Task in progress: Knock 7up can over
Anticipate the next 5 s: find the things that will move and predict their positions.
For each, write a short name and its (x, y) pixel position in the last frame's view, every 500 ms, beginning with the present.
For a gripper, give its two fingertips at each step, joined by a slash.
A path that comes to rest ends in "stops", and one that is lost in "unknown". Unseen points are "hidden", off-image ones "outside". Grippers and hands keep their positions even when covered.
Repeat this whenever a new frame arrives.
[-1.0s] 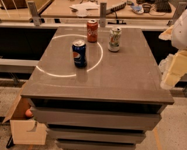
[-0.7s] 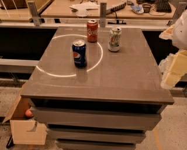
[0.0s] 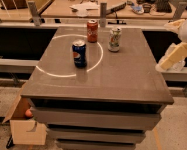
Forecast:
white and green 7up can: (115, 40) (115, 40) (115, 40) (115, 40) (115, 40) (115, 40) (115, 40) (115, 39) (123, 34) (124, 32) (120, 35)
robot gripper: (158, 69)/(165, 26) (154, 63)/(164, 25) (146, 60)/(162, 25) (132, 54)/(152, 28) (121, 50)/(141, 30) (110, 47)/(128, 30) (104, 44)/(118, 30) (108, 41)/(115, 31) (116, 39)/(121, 25) (118, 40)/(119, 23) (119, 45)/(114, 27)

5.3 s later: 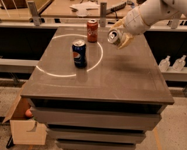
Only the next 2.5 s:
white and green 7up can: (118, 37) (115, 50) (113, 59) (111, 61) (115, 65) (120, 68)
robot gripper: (119, 48)/(110, 30) (119, 59)/(106, 46) (118, 69)/(104, 58) (119, 70)/(100, 60) (125, 65)/(99, 45) (131, 60)/(99, 30)

